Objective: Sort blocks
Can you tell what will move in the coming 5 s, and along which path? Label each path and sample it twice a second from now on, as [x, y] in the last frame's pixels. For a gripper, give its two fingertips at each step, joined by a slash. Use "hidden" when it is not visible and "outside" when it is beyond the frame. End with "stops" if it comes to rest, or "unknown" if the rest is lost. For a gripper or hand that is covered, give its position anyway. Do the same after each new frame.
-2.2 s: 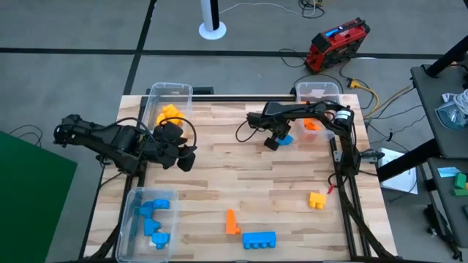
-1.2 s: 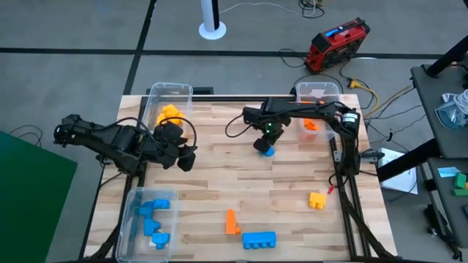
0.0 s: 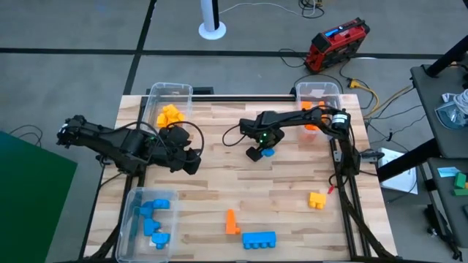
small blue block: [266, 152] [254, 154] [243, 156] [235, 161] [234, 170] [234, 178] [235, 182] [236, 184] [234, 181] stops
left gripper: [192, 142]/[202, 150] [198, 150]/[206, 160] [205, 158]/[209, 169] [212, 163]/[214, 177] [222, 163]/[221, 181] [231, 165]/[227, 185] [236, 171]/[231, 192] [239, 174]/[234, 192] stops
right gripper: [263, 156]/[268, 148] [252, 160]/[257, 150] [242, 164]/[246, 153] [237, 170]/[239, 158] [239, 180]/[238, 167] [241, 189]/[238, 175] stops

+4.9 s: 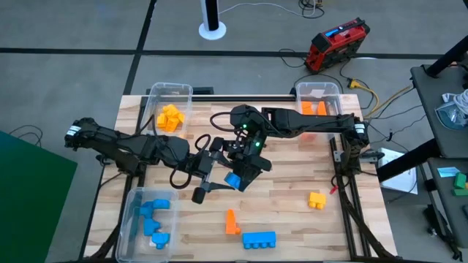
small blue block: [234, 180] [234, 179] [233, 178] [225, 160] [222, 149] [221, 143] [217, 138] [213, 117] [214, 109] [215, 101] [215, 101]
left gripper: [239, 172]/[235, 189] [238, 168]/[235, 186] [236, 164]/[234, 183] [215, 168]/[218, 182] [207, 176]/[210, 189] [196, 185]/[201, 197] [191, 193]/[195, 206] [198, 183]/[203, 197] [197, 186]/[202, 199] [203, 169]/[208, 183] [204, 166]/[209, 180]
right gripper: [242, 192]/[239, 178] [241, 190]/[239, 176] [241, 188]/[238, 175] [226, 172]/[229, 158] [220, 162]/[226, 148] [218, 155]/[225, 141] [213, 150]/[220, 135] [207, 129]/[217, 113] [208, 121]/[218, 104] [208, 112]/[219, 96] [208, 112]/[219, 96]

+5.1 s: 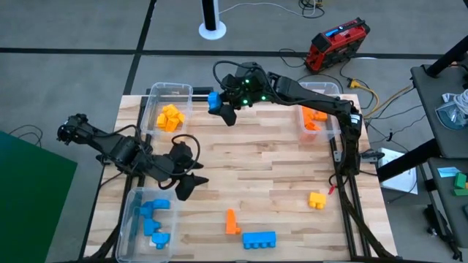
small blue block: [215, 101] [215, 100] [216, 102] [218, 106] [227, 120] [243, 130] [244, 132] [240, 132] stops
left gripper: [204, 166]/[209, 180] [204, 166]/[210, 180] [204, 166]/[210, 180] [205, 165]/[211, 179] [209, 163]/[215, 177] [215, 159]/[221, 172] [218, 145]/[225, 152] [223, 132]/[228, 132] [224, 126]/[229, 124] [231, 127]/[236, 125] [237, 128]/[241, 129]
right gripper: [208, 112]/[219, 96] [208, 112]/[219, 96] [210, 113]/[220, 97] [213, 117]/[222, 101] [224, 133]/[229, 114] [241, 142]/[245, 124] [242, 143]/[245, 125] [239, 142]/[241, 126] stops

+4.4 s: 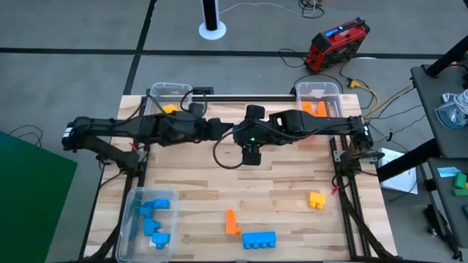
small blue block: [238, 134] [239, 134] [240, 134] [241, 134] [241, 134] [241, 134] [240, 133] [239, 132] [239, 132] [241, 131] [233, 113]
left gripper: [230, 126]/[235, 124] [235, 128]/[240, 128] [241, 129]/[245, 133] [244, 130]/[247, 135] [244, 130]/[247, 135] [244, 131]/[246, 135] [244, 130]/[247, 135] [244, 129]/[247, 137] [244, 129]/[247, 137] [241, 130]/[244, 140] [212, 125]/[218, 126]
right gripper: [238, 142]/[238, 126] [239, 142]/[240, 126] [240, 142]/[241, 126] [241, 142]/[241, 126] [241, 142]/[241, 126] [241, 142]/[241, 126] [240, 141]/[241, 126] [239, 140]/[240, 125] [239, 140]/[239, 125] [241, 142]/[243, 123] [237, 124]/[241, 109]

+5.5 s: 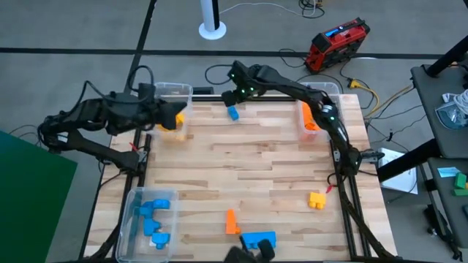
small blue block: [233, 113] [233, 113] [232, 115] [232, 128] [233, 148] [233, 148] [233, 148] [233, 148] [233, 148] [228, 147] [221, 146]
left gripper: [182, 106]/[187, 104] [179, 107]/[183, 105] [178, 105]/[182, 104] [177, 106]/[181, 105] [177, 108]/[182, 107] [182, 115]/[187, 115] [183, 130]/[189, 130] [183, 133]/[189, 134] [183, 133]/[189, 133] [185, 136]/[190, 139] [187, 140]/[191, 146]
right gripper: [230, 107]/[242, 100] [229, 114]/[240, 106] [228, 114]/[237, 110] [228, 127]/[236, 123] [229, 147]/[237, 142] [229, 147]/[239, 139] [228, 147]/[239, 139] [228, 149]/[239, 141] [229, 150]/[237, 144] [225, 150]/[231, 143] [219, 151]/[225, 141]

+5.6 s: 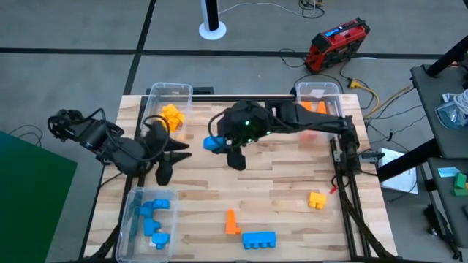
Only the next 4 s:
small blue block: [214, 144] [213, 151] [213, 153] [214, 156] [214, 156] [194, 166] [169, 197] [156, 222] [160, 227]
left gripper: [189, 145]/[192, 154] [202, 144]/[207, 163] [212, 140]/[217, 160] [216, 144]/[220, 159] [216, 151]/[219, 161] [197, 161]/[197, 171] [172, 192]/[169, 202] [159, 217]/[154, 227] [160, 217]/[152, 234]
right gripper: [213, 152]/[216, 139] [213, 160]/[217, 145] [214, 162]/[218, 147] [214, 165]/[218, 150] [215, 165]/[218, 149] [217, 162]/[216, 145] [218, 157]/[215, 139] [216, 153]/[213, 136] [215, 152]/[213, 136]

